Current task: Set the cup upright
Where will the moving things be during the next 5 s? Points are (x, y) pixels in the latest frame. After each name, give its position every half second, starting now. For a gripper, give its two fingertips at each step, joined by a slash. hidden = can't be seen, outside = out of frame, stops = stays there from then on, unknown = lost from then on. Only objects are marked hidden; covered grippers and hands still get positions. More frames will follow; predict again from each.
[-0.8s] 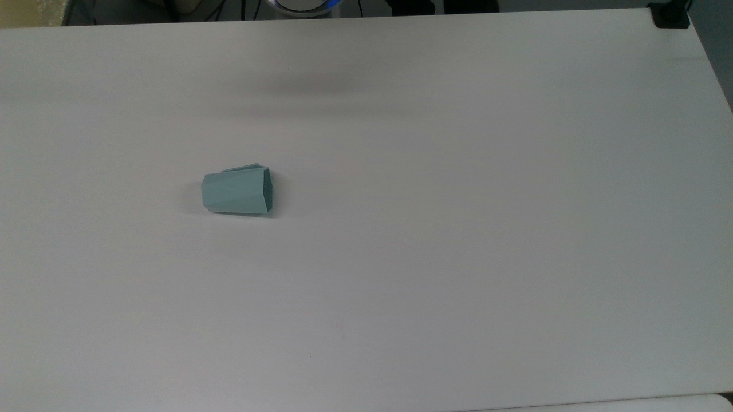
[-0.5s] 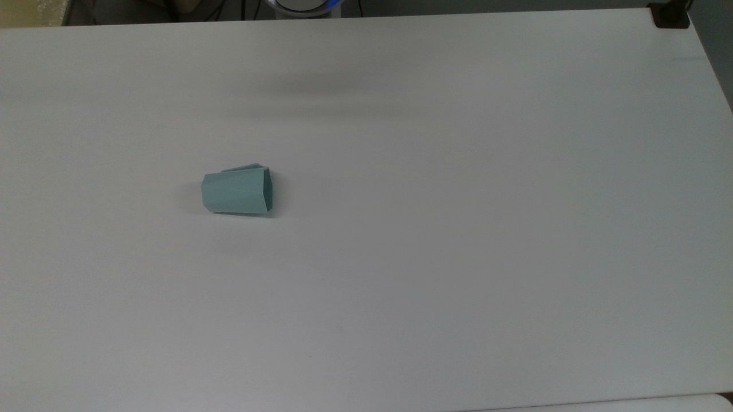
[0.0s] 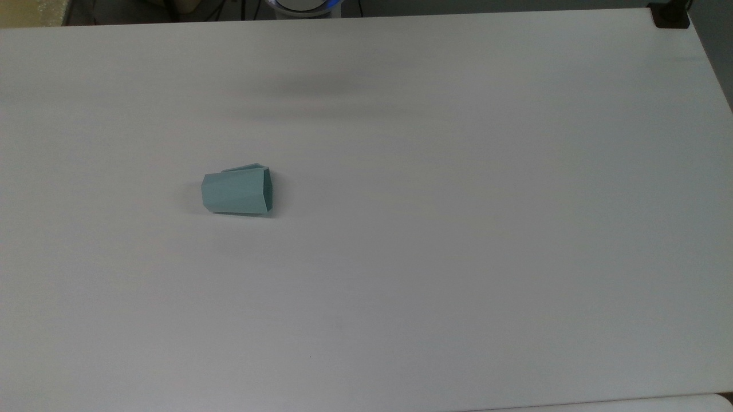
black two-finger gripper: outside outside (225, 64)/(293, 82) (257, 116)/(311, 135) (269, 148)/(312, 160) (257, 161)/(297, 176) (244, 169)/(286, 187) (240, 179)/(265, 189) (238, 186)/(246, 190) (235, 185)/(240, 188) (235, 185)/(240, 188)

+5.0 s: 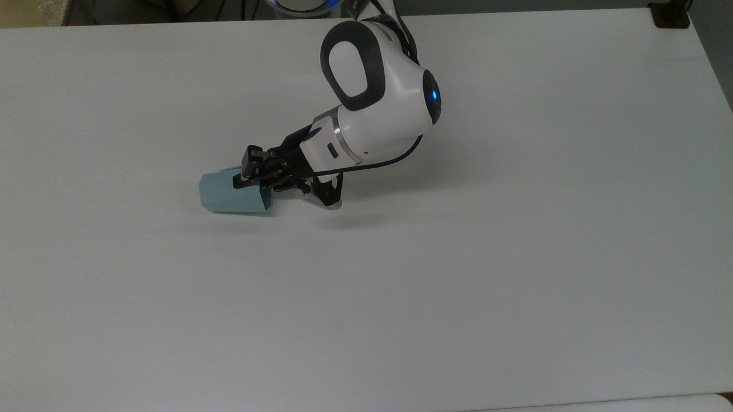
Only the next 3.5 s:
teal faceted cup: (237, 189) (260, 178) (289, 156) (312, 130) (318, 140) (322, 156) stops
black two-finger gripper: (235, 185)/(239, 188) (247, 171)/(252, 174) (268, 149)/(273, 151) (283, 127)/(289, 128) (287, 139)/(294, 138) (293, 154)/(300, 154) (291, 158)/(313, 157) (268, 122)/(325, 132)

